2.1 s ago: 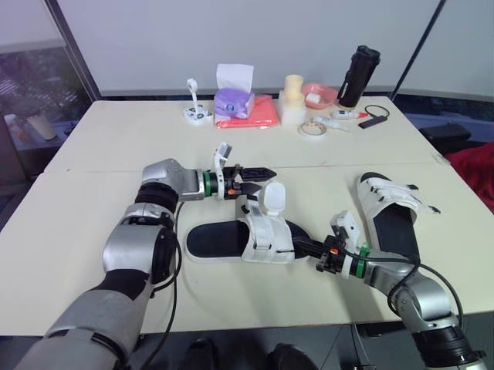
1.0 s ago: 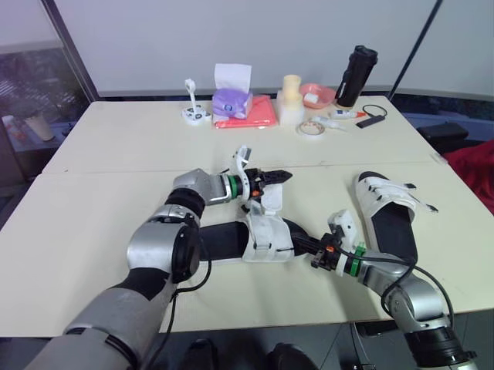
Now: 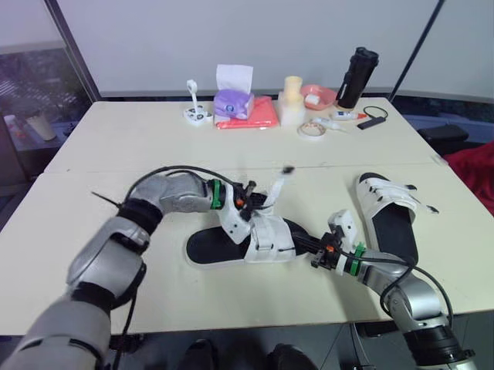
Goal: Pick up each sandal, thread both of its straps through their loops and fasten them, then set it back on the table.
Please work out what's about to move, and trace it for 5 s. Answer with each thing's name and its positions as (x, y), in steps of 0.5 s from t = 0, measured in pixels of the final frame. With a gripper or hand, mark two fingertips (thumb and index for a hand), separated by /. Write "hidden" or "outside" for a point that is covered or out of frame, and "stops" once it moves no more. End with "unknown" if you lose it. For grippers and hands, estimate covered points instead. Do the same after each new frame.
left gripper: (274, 202)/(272, 199) (277, 196)/(277, 189) (268, 188)/(276, 166) (257, 171)/(241, 142) (275, 224)/(261, 204) (302, 218)/(287, 210) (302, 204)/(291, 204) (298, 207)/(290, 208) (295, 214)/(288, 214) (295, 219)/(289, 218) (301, 218)/(293, 216)
right gripper: (282, 234)/(283, 239) (282, 232)/(283, 237) (284, 227)/(284, 233) (283, 226)/(283, 232) (285, 226)/(285, 232) stops

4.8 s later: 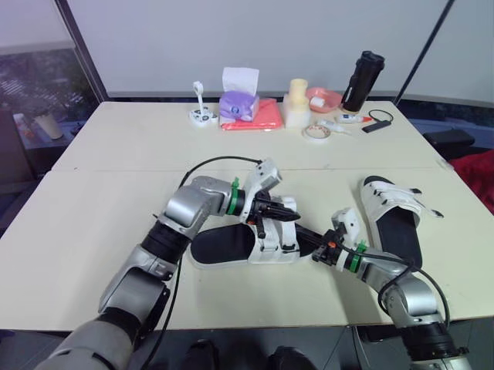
left gripper: (301, 217)/(293, 215) (302, 220)/(294, 217) (303, 230)/(289, 212) (299, 221)/(288, 212) (296, 212)/(287, 213) (293, 224)/(285, 222) (292, 229)/(285, 227) (295, 224)/(287, 223) (295, 218)/(287, 218) (300, 220)/(291, 220) (305, 217)/(295, 217)

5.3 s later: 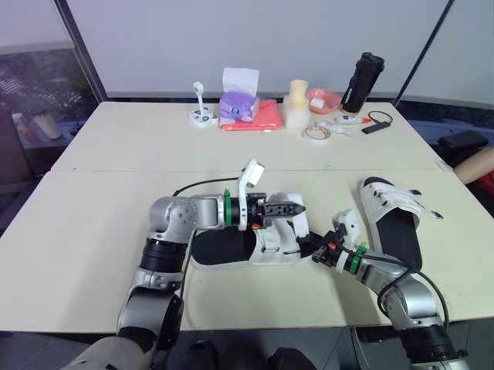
left gripper: (306, 208)/(296, 210) (301, 215)/(292, 215) (296, 222)/(288, 221) (293, 226)/(286, 225) (295, 229)/(288, 227) (295, 232)/(289, 229) (291, 230)/(285, 229) (287, 235)/(281, 231) (292, 241)/(283, 228) (297, 247)/(286, 225) (302, 246)/(288, 223)

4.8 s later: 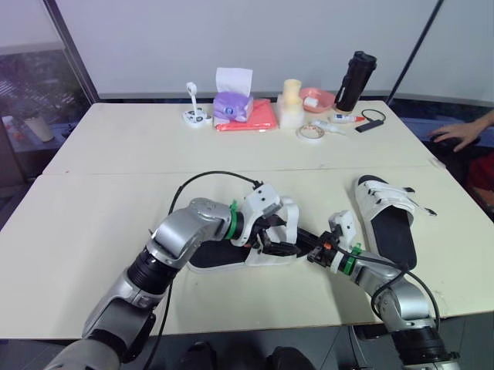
left gripper: (300, 251)/(287, 223) (303, 240)/(290, 225) (302, 233)/(293, 230) (299, 235)/(290, 233) (298, 234)/(289, 232) (294, 234)/(285, 233) (289, 236)/(281, 234) (290, 243)/(283, 240) stops
human hand on the left: (455, 150)/(434, 140) (446, 152)/(430, 140) (452, 153)/(436, 146) (483, 162)/(467, 176) (470, 169)/(457, 177) (468, 169)/(456, 177) (469, 172)/(455, 178) (461, 176)/(450, 177) outside outside outside
human hand on the right: outside outside outside (477, 189)/(482, 197) outside outside (475, 186)/(468, 196) (471, 190)/(471, 200) (468, 193)/(474, 203) stops

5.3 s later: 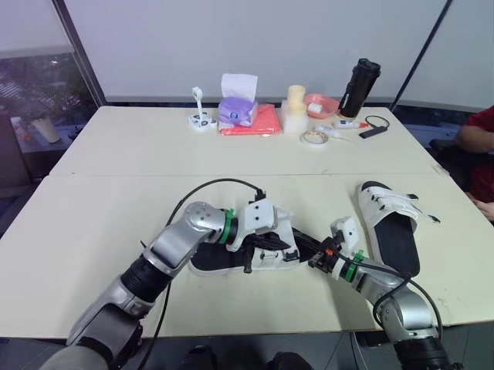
left gripper: (291, 247)/(285, 244) (289, 258)/(284, 254) (287, 260)/(283, 256) (287, 253)/(282, 249) (288, 256)/(283, 248) (294, 244)/(287, 241) (296, 240)/(287, 238) stops

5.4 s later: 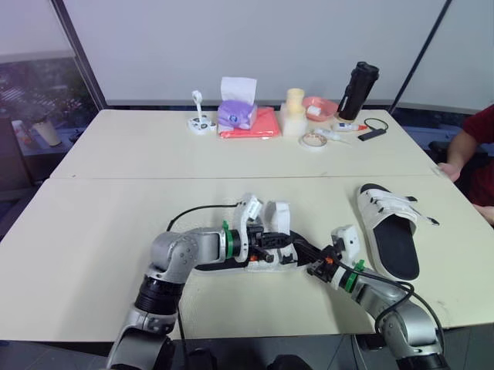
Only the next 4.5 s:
left gripper: (294, 239)/(286, 237) (295, 244)/(287, 241) (296, 248)/(289, 245) (293, 247)/(286, 244) (282, 239)/(274, 238) (283, 238)/(274, 237) (284, 237)/(275, 236) stops
human hand on the left: (452, 181)/(438, 167) (449, 180)/(437, 168) (447, 179)/(435, 168) (445, 179)/(433, 168) (444, 178)/(432, 168) (443, 178)/(431, 167) (442, 177)/(430, 166) (441, 176)/(428, 165) stops
human hand on the right: (472, 205)/(480, 214) (470, 203)/(478, 212) (467, 202)/(476, 211) (464, 199)/(473, 210) (463, 198)/(472, 208) (463, 199)/(472, 209) (462, 199)/(471, 209) (460, 198)/(469, 208) stops

